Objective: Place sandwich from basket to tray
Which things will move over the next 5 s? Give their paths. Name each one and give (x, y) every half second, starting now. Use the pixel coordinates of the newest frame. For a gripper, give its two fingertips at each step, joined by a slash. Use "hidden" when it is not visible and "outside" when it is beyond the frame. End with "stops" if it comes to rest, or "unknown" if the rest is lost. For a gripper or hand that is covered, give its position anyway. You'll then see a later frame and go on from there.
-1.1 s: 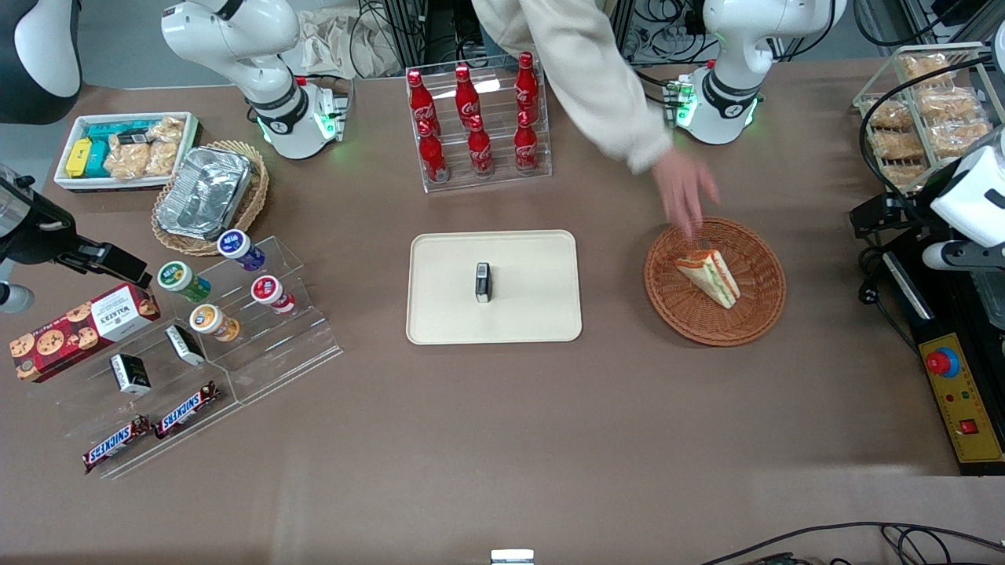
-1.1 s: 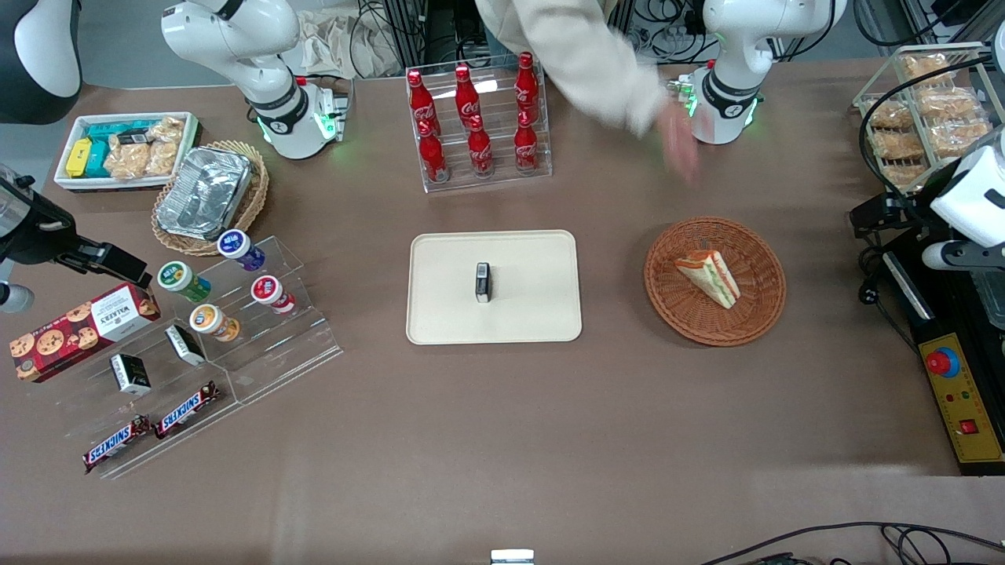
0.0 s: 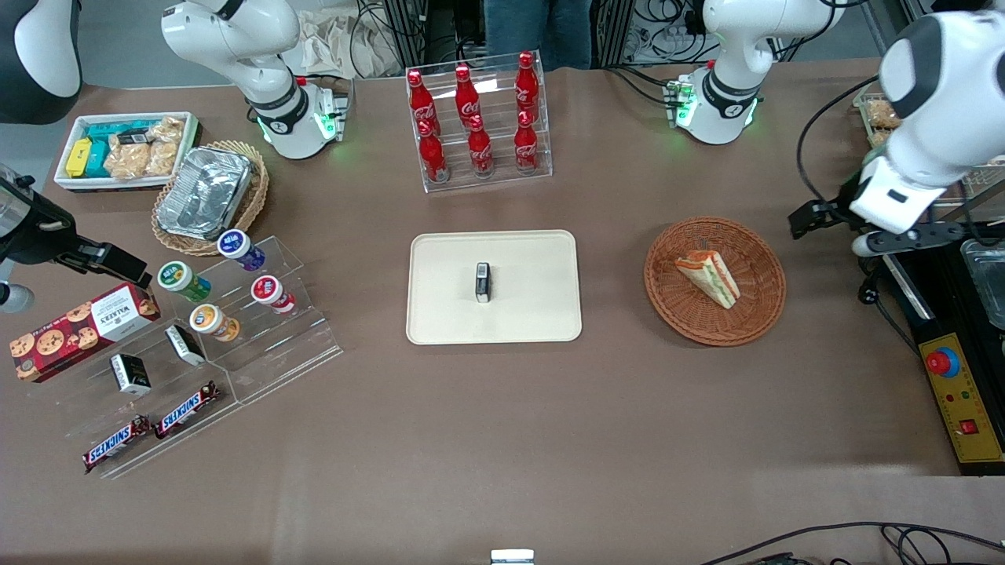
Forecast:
wrapped triangular sandwich: (708, 276) (708, 276) (708, 276) (708, 276) (722, 272) (750, 263) (759, 257) (750, 252) (742, 248) (661, 266) (606, 283)
gripper: (796, 234)/(847, 226) (746, 258)/(784, 238) (715, 280)/(744, 254) (702, 285)/(727, 258) (706, 278)/(715, 267) (742, 259)/(749, 254) (797, 236)/(804, 233) (817, 237)/(826, 234) (761, 230)/(770, 229) (667, 240)/(676, 240) (571, 274)/(578, 274)

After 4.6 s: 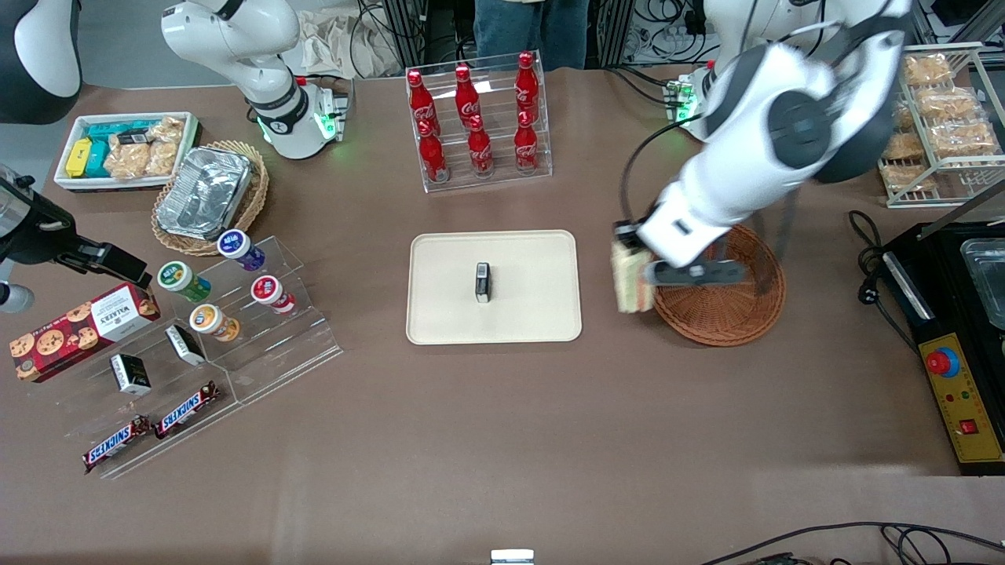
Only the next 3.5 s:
wrapped triangular sandwich: (633, 273) (597, 287) (565, 298) (556, 298) stops
gripper: (633, 251)/(641, 250) (565, 279)/(572, 279) (557, 281)/(564, 281) (549, 285)/(559, 285) (571, 282)/(612, 277) (690, 274)/(739, 264) (800, 256)/(854, 252) (860, 226)/(920, 229)

